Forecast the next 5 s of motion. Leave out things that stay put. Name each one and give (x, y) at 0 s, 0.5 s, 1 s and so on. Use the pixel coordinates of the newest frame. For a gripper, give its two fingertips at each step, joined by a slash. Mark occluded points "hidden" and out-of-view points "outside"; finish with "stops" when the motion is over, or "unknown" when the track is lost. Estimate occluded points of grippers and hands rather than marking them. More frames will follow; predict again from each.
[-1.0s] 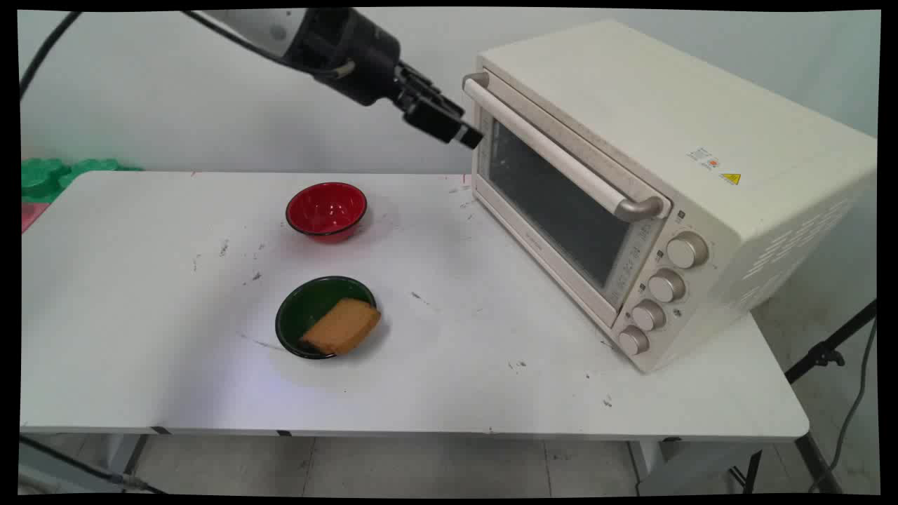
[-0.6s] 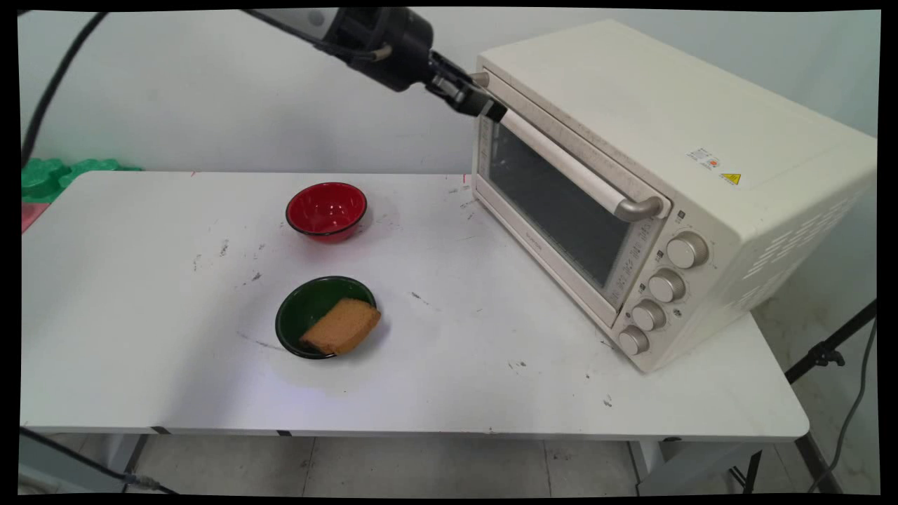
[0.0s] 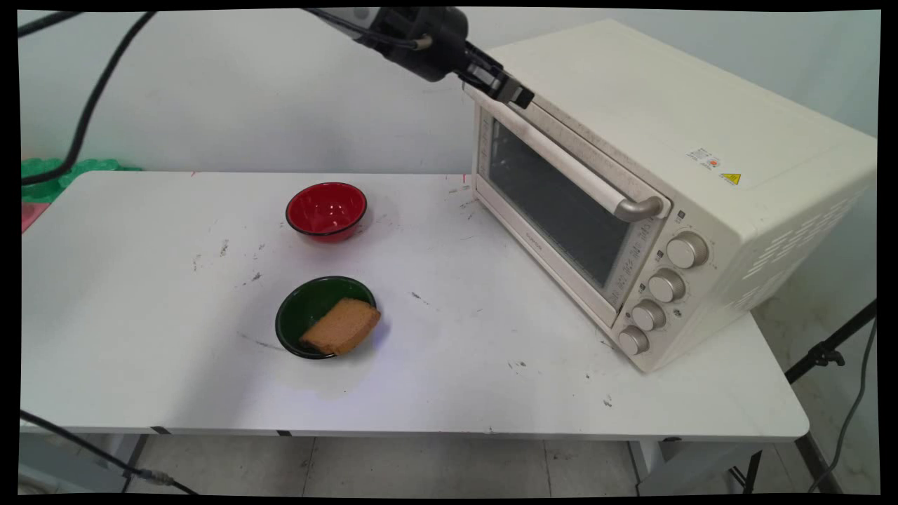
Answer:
toaster oven door with handle: (556, 196) (556, 196) (556, 196) (556, 196) (555, 197) (553, 198) (551, 200) (545, 204) (534, 212) (520, 221) (507, 231)
black robot gripper: (528, 101)/(515, 93) (545, 97)/(533, 89) (549, 104)/(537, 95) (545, 113)/(534, 104) (541, 122)/(531, 113) (537, 128)/(527, 120) (533, 135)/(523, 127) (518, 146)/(508, 137) (493, 161)/(482, 151) (467, 179)/(456, 169) (445, 197)/(434, 187)

